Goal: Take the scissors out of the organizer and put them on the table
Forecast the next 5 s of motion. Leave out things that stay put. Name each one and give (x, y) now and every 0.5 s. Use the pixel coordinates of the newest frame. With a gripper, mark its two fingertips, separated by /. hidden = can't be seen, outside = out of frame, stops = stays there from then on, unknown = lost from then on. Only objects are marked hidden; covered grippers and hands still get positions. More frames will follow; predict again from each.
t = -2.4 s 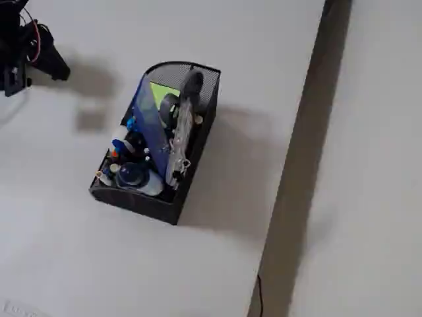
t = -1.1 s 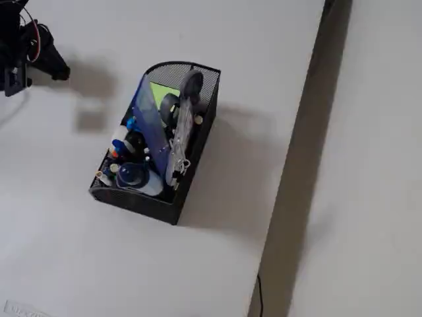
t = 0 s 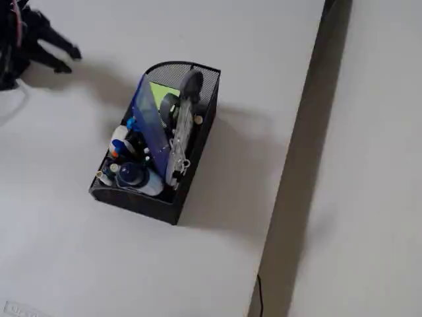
black-handled scissors: (181, 108) (181, 108) (181, 108) (180, 108) (180, 108) (180, 108) (175, 100) (162, 81) (150, 61) (115, 61) (79, 62)
black robot gripper: (71, 72)/(80, 58) (119, 96)/(128, 79) (167, 120)/(176, 100) (174, 109)/(182, 95) (179, 101)/(186, 92) (179, 103)/(185, 96) (169, 98)/(174, 92) (144, 82)/(150, 75) (119, 67)/(126, 59) (88, 64)/(95, 56) (57, 61)/(64, 53)

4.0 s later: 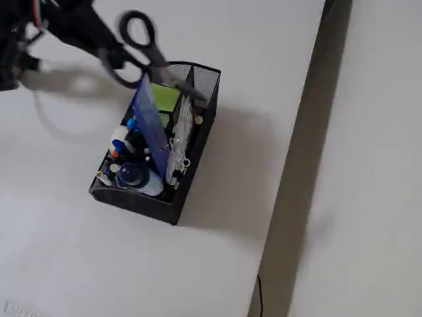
black-handled scissors: (150, 61) (115, 61) (79, 62) (56, 66) (53, 75) (49, 84) (47, 92) (46, 98) (54, 97) (77, 86) (96, 78)
black robot gripper: (119, 67)/(126, 59) (88, 64)/(95, 56) (57, 61)/(64, 53) (41, 63)/(50, 53) (45, 75)/(62, 59) (49, 86)/(74, 64) (50, 94)/(75, 73) (47, 97)/(60, 85) (52, 98)/(58, 92) (70, 94)/(75, 88) (80, 93)/(84, 86)

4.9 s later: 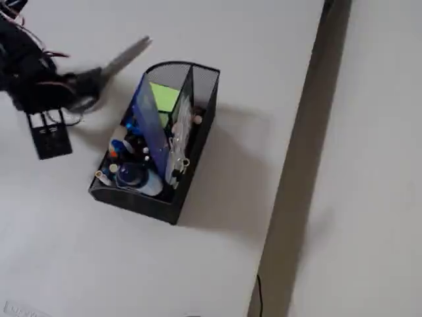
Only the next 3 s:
black robot gripper: (84, 92)/(88, 85) (66, 96)/(71, 90) (49, 101)/(53, 95) (31, 105)/(36, 100) stops

